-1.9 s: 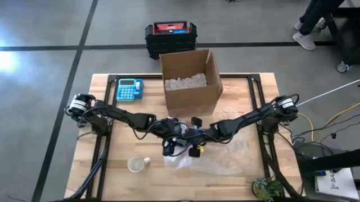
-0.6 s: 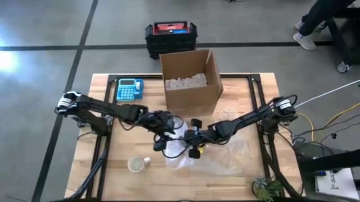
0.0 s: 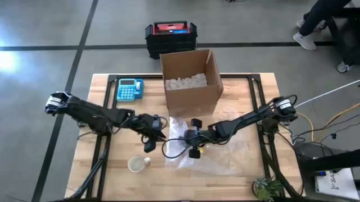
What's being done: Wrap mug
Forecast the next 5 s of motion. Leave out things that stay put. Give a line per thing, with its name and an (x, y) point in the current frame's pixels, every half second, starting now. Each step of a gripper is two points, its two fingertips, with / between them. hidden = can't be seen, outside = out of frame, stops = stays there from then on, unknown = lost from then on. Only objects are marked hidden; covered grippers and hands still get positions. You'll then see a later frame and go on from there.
left gripper: (166, 137)/(165, 141) (180, 139)/(178, 144) (178, 138)/(177, 142) (176, 138)/(175, 141) (174, 137)/(174, 139) (176, 137)/(175, 139) (177, 137)/(176, 139) (178, 136)/(177, 138) (179, 136)/(178, 137) stops
right gripper: (181, 140)/(181, 142) (181, 140)/(181, 142) (180, 139)/(180, 142) (179, 138)/(179, 142) (178, 137)/(178, 142) (176, 137)/(176, 143) (175, 137)/(175, 145) (180, 135)/(180, 144) (186, 133)/(186, 142) (190, 136)/(191, 144) (187, 139)/(189, 146)

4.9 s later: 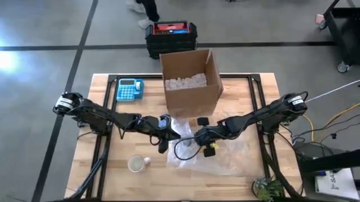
left gripper: (181, 136)/(181, 138) (182, 137)/(182, 139) (182, 139)/(182, 141) (184, 139)/(183, 141) (188, 137)/(188, 139) (187, 137)/(186, 140) (185, 138)/(184, 140) (184, 138)/(183, 140) (185, 137)/(185, 140) (185, 137)/(184, 140) (181, 140)/(181, 142)
right gripper: (187, 139)/(190, 146) (187, 139)/(189, 146) (185, 138)/(187, 145) (183, 139)/(185, 145) (179, 140)/(181, 146) (179, 140)/(181, 145) (179, 139)/(180, 144) (179, 138)/(180, 143) (178, 135)/(180, 140) (178, 136)/(180, 141) (178, 142)/(180, 147)

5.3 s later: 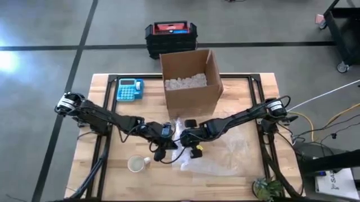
left gripper: (178, 146)/(177, 148) (187, 138)/(187, 140) (190, 135)/(189, 138) (181, 143)/(180, 146) (179, 145)/(177, 149) (185, 139)/(184, 145) (190, 135)/(190, 142) (190, 135)/(190, 142) (187, 135)/(187, 141) (190, 136)/(190, 141) (190, 136)/(190, 141)
right gripper: (177, 142)/(178, 147) (177, 140)/(179, 145) (178, 140)/(180, 145) (177, 140)/(179, 145) (177, 140)/(179, 145) (179, 139)/(181, 144) (181, 137)/(183, 142) (182, 134)/(183, 139) (180, 139)/(182, 144) (184, 137)/(185, 142) (184, 130)/(185, 136)

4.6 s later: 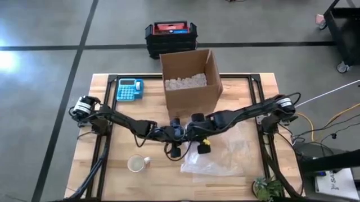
right gripper: (184, 136)/(186, 141) (184, 129)/(185, 134) (184, 132)/(185, 137) (186, 137)/(187, 142) (188, 135)/(189, 141) (188, 134)/(189, 139) (189, 135)/(189, 141) (189, 139)/(190, 144) (189, 138)/(190, 143) (194, 130)/(194, 136) (192, 133)/(193, 138)

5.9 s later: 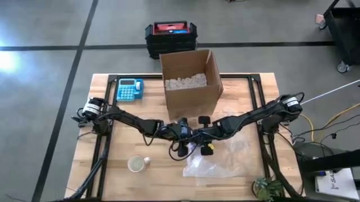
right gripper: (190, 138)/(190, 141) (190, 138)/(190, 141) (190, 138)/(190, 141) (189, 138)/(190, 141) (189, 138)/(190, 141) (189, 138)/(190, 141) (190, 137)/(190, 141) (193, 139)/(194, 144) (194, 143)/(195, 147) (192, 141)/(194, 146) (195, 145)/(197, 150)

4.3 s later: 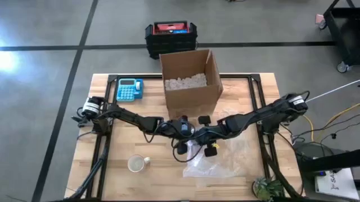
left gripper: (197, 134)/(197, 136) (198, 135)/(197, 137) (198, 136)/(198, 139) (199, 137)/(198, 140) (199, 137)/(198, 139) (196, 136)/(196, 139) (197, 136)/(197, 139) (199, 136)/(198, 139) (199, 136)/(199, 139) (194, 126)/(195, 129) (195, 124)/(196, 126)
right gripper: (191, 140)/(192, 144) (194, 144)/(196, 148) (197, 148)/(199, 152) (200, 152)/(202, 156) (195, 146)/(196, 150) (193, 143)/(193, 146) (191, 136)/(192, 139) (190, 127)/(190, 130) (191, 137)/(191, 140) stops

